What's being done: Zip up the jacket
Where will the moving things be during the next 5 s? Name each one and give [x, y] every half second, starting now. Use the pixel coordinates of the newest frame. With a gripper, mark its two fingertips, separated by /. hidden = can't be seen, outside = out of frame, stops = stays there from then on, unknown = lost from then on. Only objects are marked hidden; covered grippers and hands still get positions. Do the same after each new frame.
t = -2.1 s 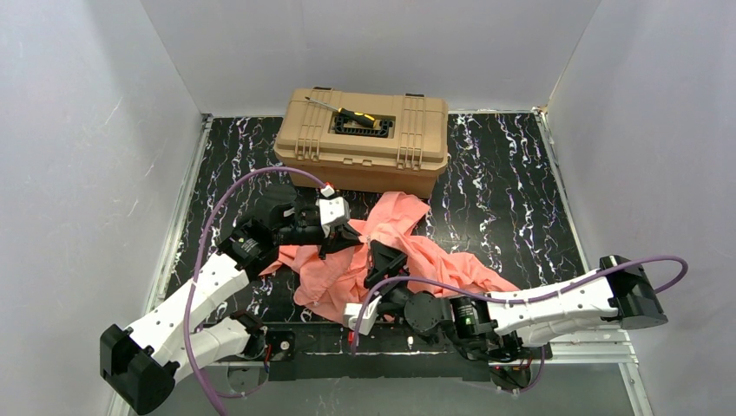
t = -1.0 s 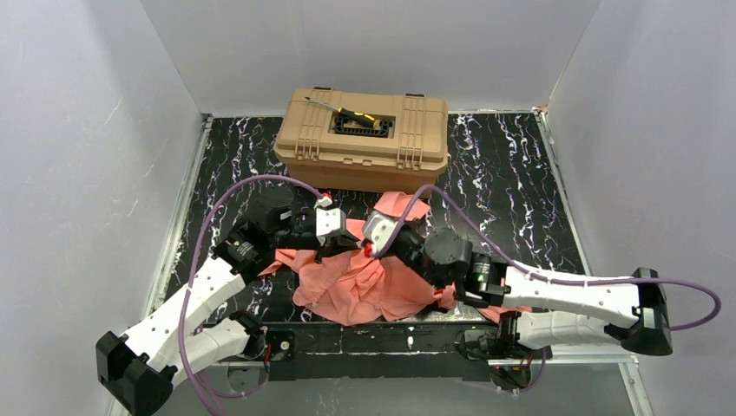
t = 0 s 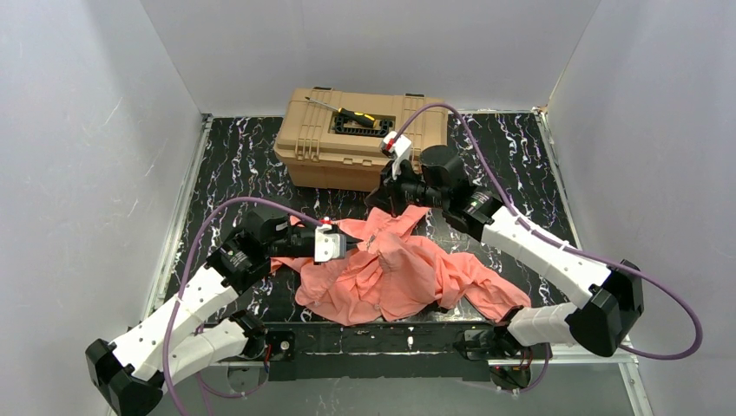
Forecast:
robot's right gripper: [365, 199]/[366, 199] [377, 209]/[381, 200] [372, 226]/[370, 223] [374, 231]/[374, 231] [375, 236]/[372, 232] [369, 242]/[367, 240] [379, 241]/[377, 239] [387, 244]/[387, 242] [389, 242]/[389, 242] [380, 228]/[380, 228] [383, 229]/[383, 229]

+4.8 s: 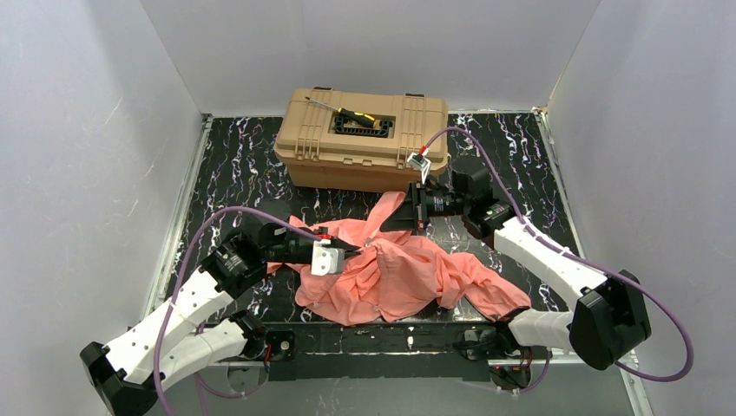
robot's left gripper: [362, 250]/[362, 253] [366, 237]/[366, 253] [370, 235]/[371, 261] [372, 236]/[373, 243] [374, 243]/[375, 246] [370, 252]/[370, 255] [372, 243]/[372, 248] [373, 243]/[375, 258] [378, 239]/[379, 248] [371, 241]/[372, 244] [371, 247]/[371, 250]

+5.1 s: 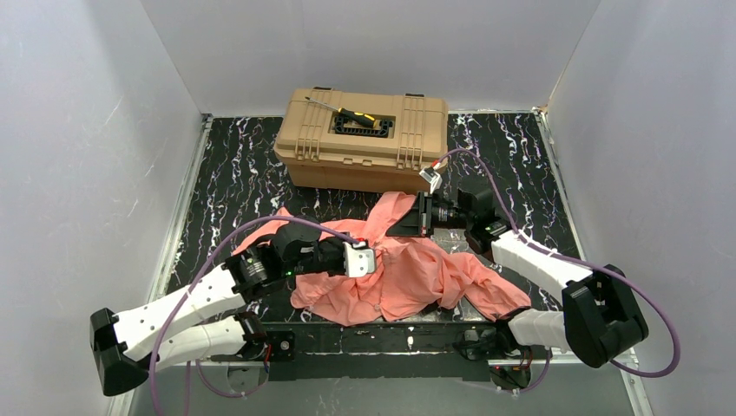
salmon pink jacket: [385, 268] [388, 269] [395, 270] [395, 245] [390, 223] [390, 230] [394, 236] [394, 238] [394, 240] [393, 248] [387, 256]
robot's left gripper: [370, 250]/[370, 252] [372, 246]/[372, 249] [381, 242]/[381, 245] [386, 189]/[386, 192] [315, 148]/[317, 152] [304, 262]/[303, 271] [343, 199]/[360, 245] [404, 178]/[426, 201] [406, 198]/[407, 201] [354, 238]/[354, 242] [334, 257]/[334, 260]
robot's right gripper: [386, 231]/[386, 231] [385, 230]/[385, 230] [391, 231]/[391, 231] [395, 169]/[395, 169] [427, 107]/[427, 107] [452, 126]/[452, 126] [443, 138]/[443, 138] [439, 141]/[439, 141] [440, 141]/[440, 141] [441, 144]/[441, 144] [431, 166]/[435, 166]

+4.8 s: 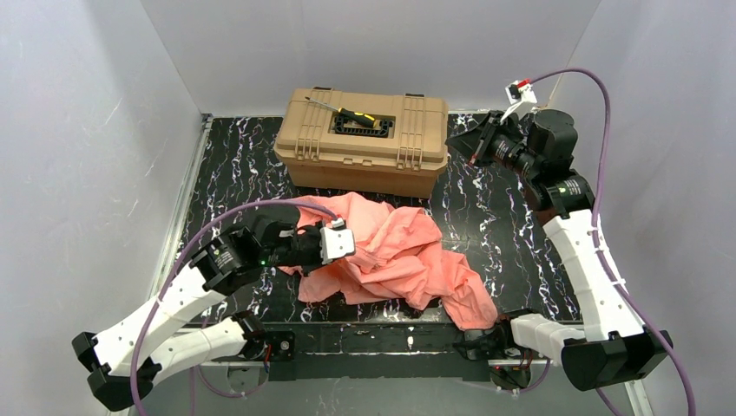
salmon pink jacket: [391, 255] [383, 257] [375, 258] [370, 260] stops
robot's left gripper: [343, 252]/[344, 255] [339, 244]/[339, 248] [346, 222]/[346, 226] [339, 238]/[339, 241] [321, 263]/[318, 286] [344, 249]/[338, 286] [352, 288]/[340, 313] [345, 288]/[345, 289] [347, 247]/[348, 254] [354, 251]/[352, 284] [359, 269]/[353, 301]
robot's right gripper: [447, 139]/[447, 139] [400, 251]/[414, 245] [376, 263]/[393, 248] [406, 216]/[406, 216] [397, 258]/[410, 248] [390, 285]/[396, 280] [411, 276]/[411, 276] [404, 276]/[422, 268] [378, 263]/[393, 252] [371, 214]/[371, 214] [373, 243]/[386, 235]

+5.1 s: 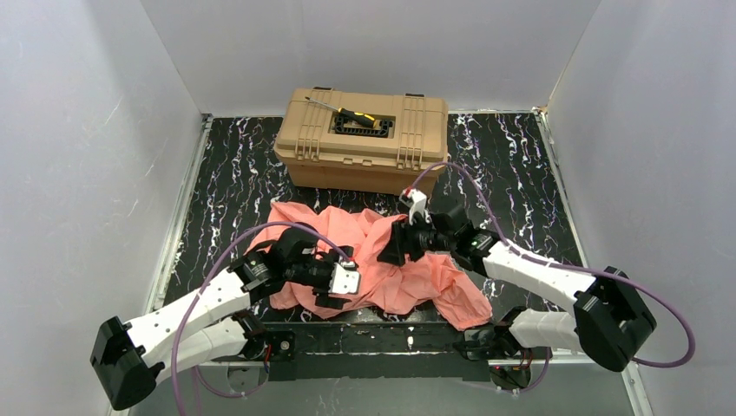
salmon pink jacket: [370, 263] [370, 263] [371, 263] [369, 262] [374, 265] [366, 274] [364, 280] stops
robot's left gripper: [357, 268]/[352, 300] [356, 261]/[351, 295] [351, 255]/[355, 288] [356, 251]/[369, 272] [366, 258]/[366, 260] [363, 260]/[362, 263] [357, 256]/[356, 259] [357, 257]/[355, 259] [355, 258]/[353, 260] [348, 259]/[347, 262] [342, 260]/[340, 262]
robot's right gripper: [377, 256]/[389, 249] [373, 270]/[373, 270] [361, 228]/[361, 228] [367, 228]/[367, 228] [385, 208]/[386, 208] [386, 190]/[396, 184] [396, 244]/[399, 230] [365, 251]/[369, 238] [378, 247]/[378, 247] [397, 257]/[397, 257] [406, 251]/[406, 251]

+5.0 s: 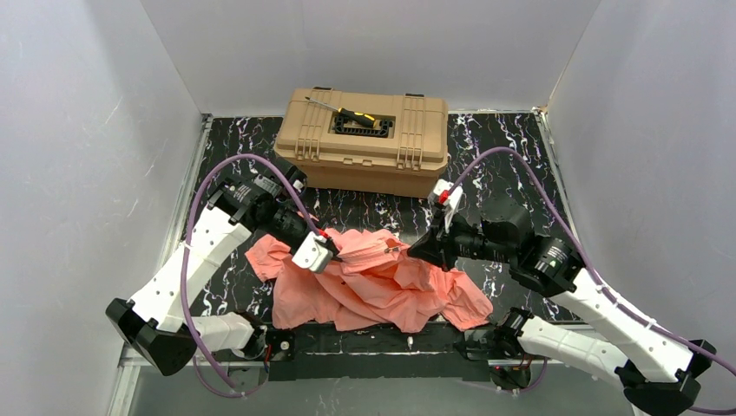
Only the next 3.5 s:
salmon pink jacket: [363, 282] [363, 280] [369, 246] [375, 232] stops
robot's left gripper: [343, 259]/[341, 261] [339, 258]/[337, 260] [371, 185]/[371, 188] [366, 141]/[369, 188] [238, 165]/[272, 172] [252, 217]/[282, 216] [264, 215]/[293, 218] [260, 207]/[291, 210]
robot's right gripper: [408, 250]/[408, 250] [414, 249]/[417, 246] [411, 227]/[440, 209] [450, 178]/[487, 177] [493, 184]/[526, 195] [491, 204]/[522, 214] [483, 202]/[514, 208] [475, 205]/[505, 206]

